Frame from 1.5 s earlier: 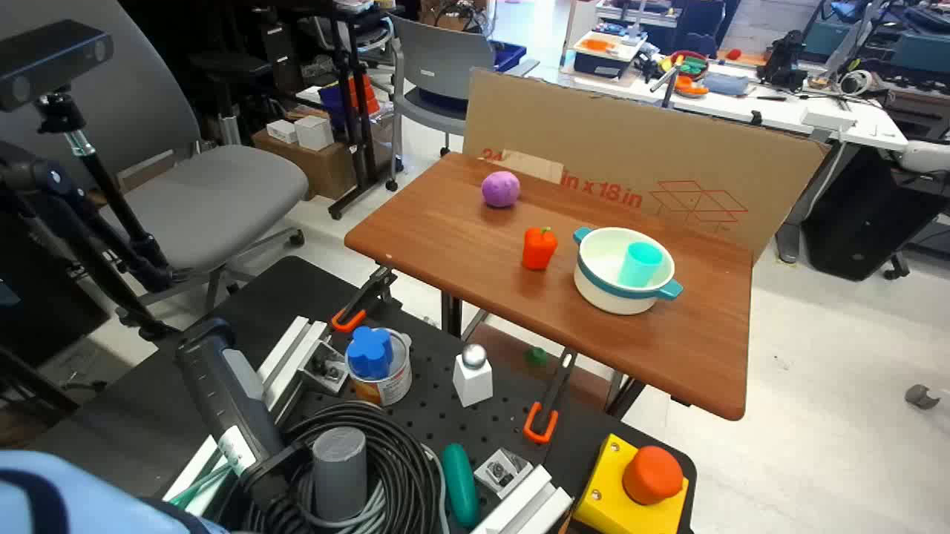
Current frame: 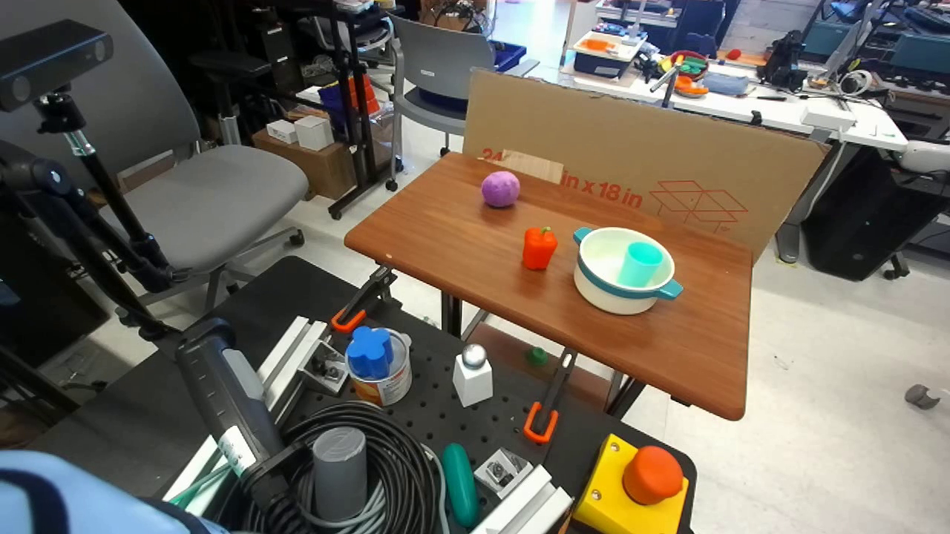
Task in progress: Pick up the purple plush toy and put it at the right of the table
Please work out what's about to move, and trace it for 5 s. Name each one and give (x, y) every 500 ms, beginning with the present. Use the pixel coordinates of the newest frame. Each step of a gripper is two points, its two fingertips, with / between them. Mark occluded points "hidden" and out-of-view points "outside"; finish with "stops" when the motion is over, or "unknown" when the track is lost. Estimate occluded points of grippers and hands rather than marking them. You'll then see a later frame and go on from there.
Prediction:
purple plush toy: (500, 188) (500, 188) (500, 188) (500, 188) (500, 188) (500, 188) (496, 182) (499, 149) (571, 72) (675, 47) (692, 100)
gripper: outside outside (548, 63)/(485, 49) (537, 144)/(487, 127) (525, 169)/(478, 156) (529, 182)/(484, 171) (513, 201)/(485, 194) (504, 162)/(491, 158) (577, 82)/(566, 75) (675, 69)/(666, 58) (688, 120)/(683, 110)

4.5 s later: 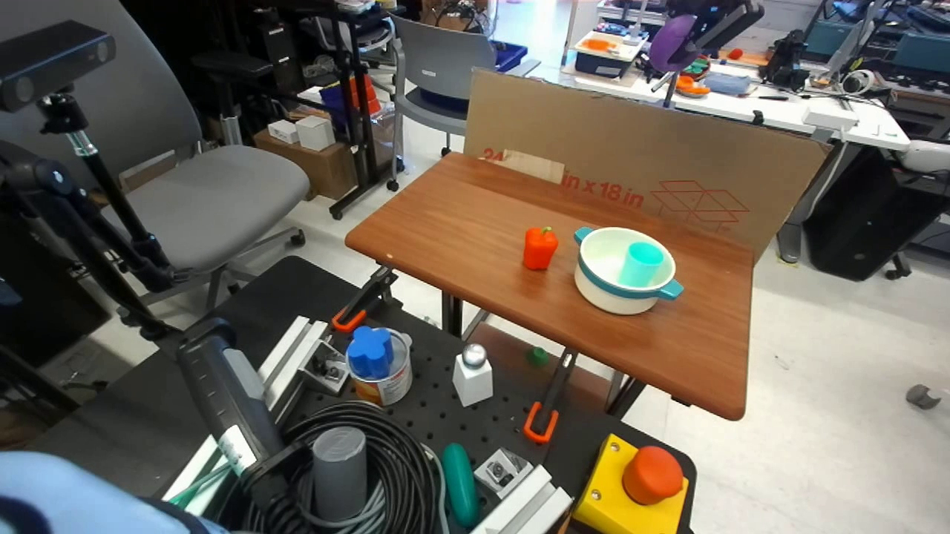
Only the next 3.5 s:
purple plush toy: (674, 43) (691, 96) (707, 142) (715, 180) (719, 216) (719, 234) (714, 240) (710, 247)
gripper: (671, 66)/(662, 56) (688, 118)/(683, 108) (708, 157)/(704, 148) (693, 199)/(689, 191) (714, 233)/(711, 225) (709, 252)/(705, 243) (716, 249)/(705, 228) (695, 204)/(672, 184)

